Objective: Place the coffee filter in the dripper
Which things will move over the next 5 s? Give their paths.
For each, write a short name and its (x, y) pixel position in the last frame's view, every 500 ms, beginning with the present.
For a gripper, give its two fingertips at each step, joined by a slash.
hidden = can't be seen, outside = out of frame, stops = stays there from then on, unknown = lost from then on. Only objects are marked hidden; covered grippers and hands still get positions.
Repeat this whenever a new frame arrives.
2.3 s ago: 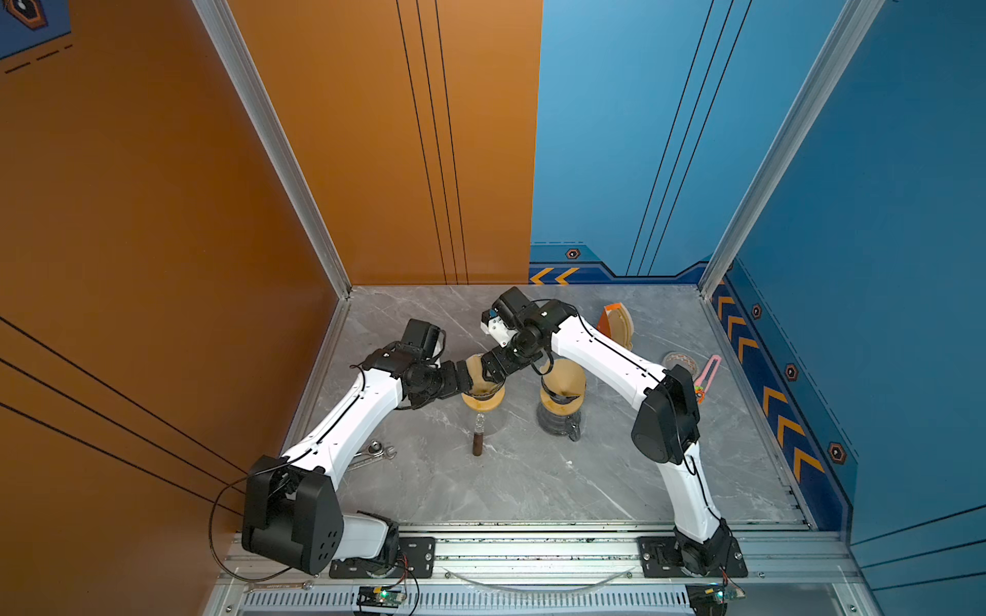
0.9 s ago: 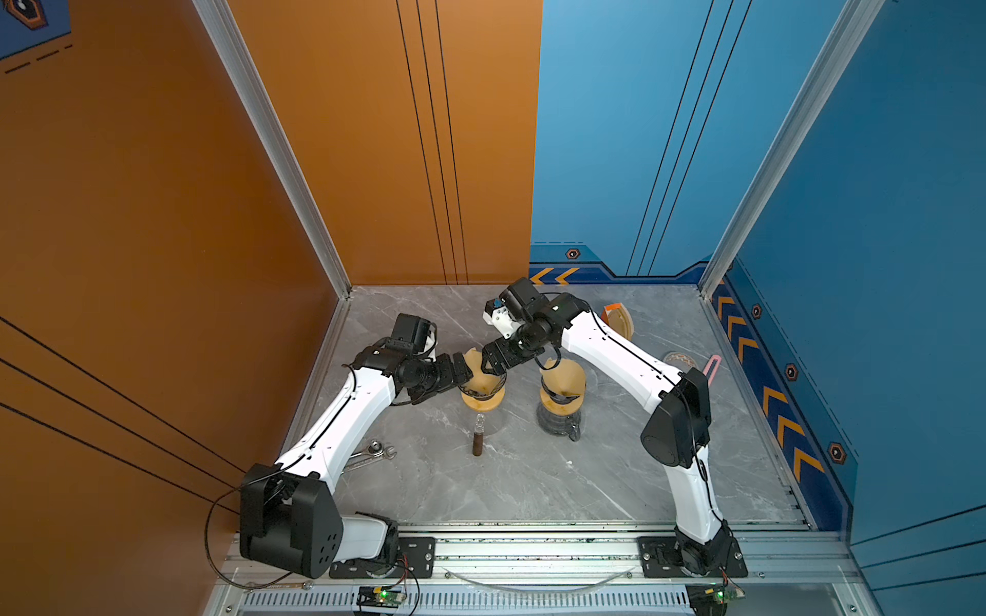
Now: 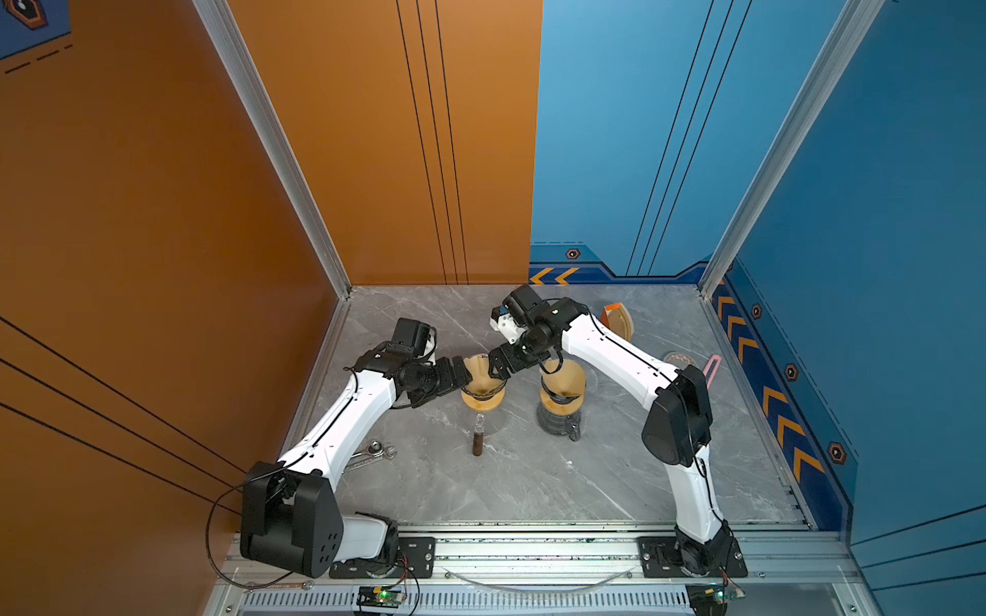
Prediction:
robot's right gripper: (493, 373)/(521, 360) (491, 374)/(519, 360) (476, 366)/(503, 350) (477, 364)/(503, 351) (481, 366)/(508, 353) (488, 372)/(514, 358) (489, 369)/(516, 355) (491, 374)/(518, 360) (490, 370)/(516, 356) (499, 354)/(527, 338) (536, 357)/(563, 344)

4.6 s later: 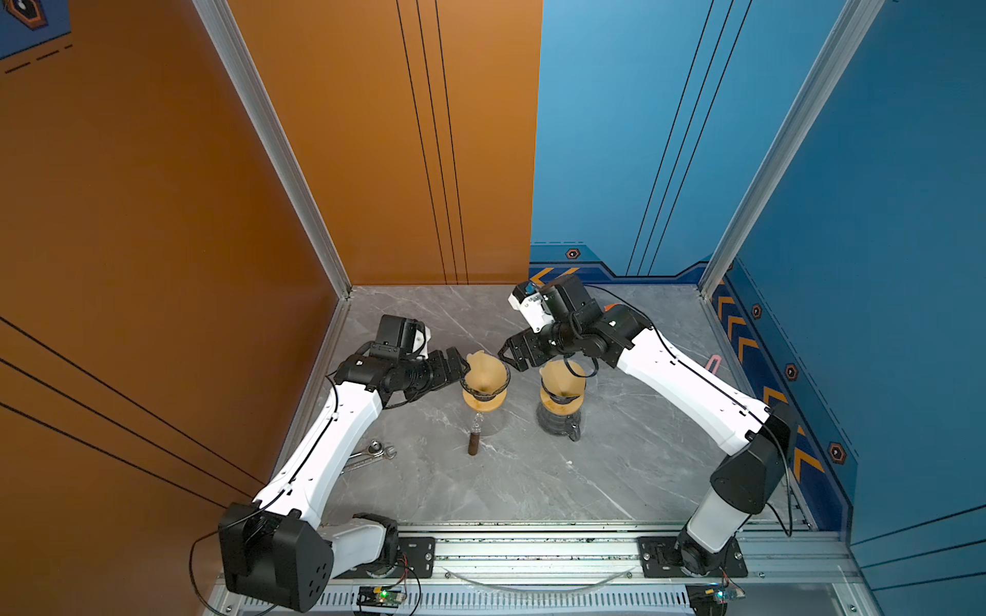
robot's left gripper: (436, 384)/(469, 368) (437, 378)/(472, 371) (438, 380)/(473, 379) (438, 382)/(474, 382) (439, 384)/(474, 384) (439, 385)/(474, 384) (439, 385)/(474, 384) (438, 385)/(474, 384) (439, 385)/(474, 384) (427, 368)/(463, 366) (390, 358)/(429, 351)
robot's right gripper: (502, 354)/(531, 338) (541, 357)/(565, 345) (561, 364)/(570, 359) (557, 375)/(569, 368) (555, 384)/(574, 373) (557, 391)/(577, 378) (555, 391)/(576, 379) (548, 385)/(569, 372) (551, 380)/(572, 367) (573, 372)/(606, 355) (602, 375)/(644, 363)

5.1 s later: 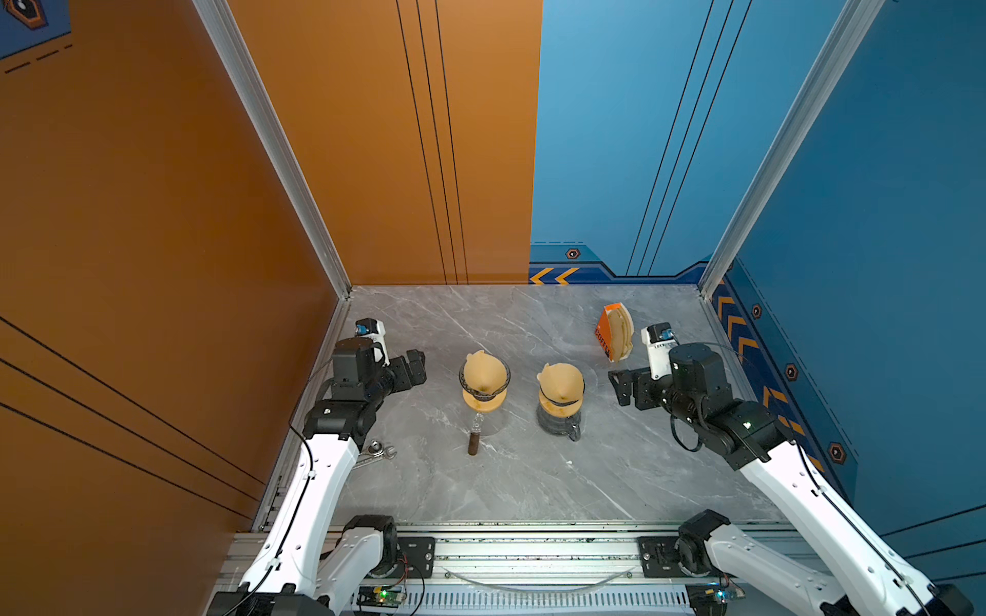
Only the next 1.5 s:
robot's right gripper: (612, 374)/(654, 366) (634, 372)/(677, 376) (652, 374)/(694, 383) (649, 371)/(689, 378)

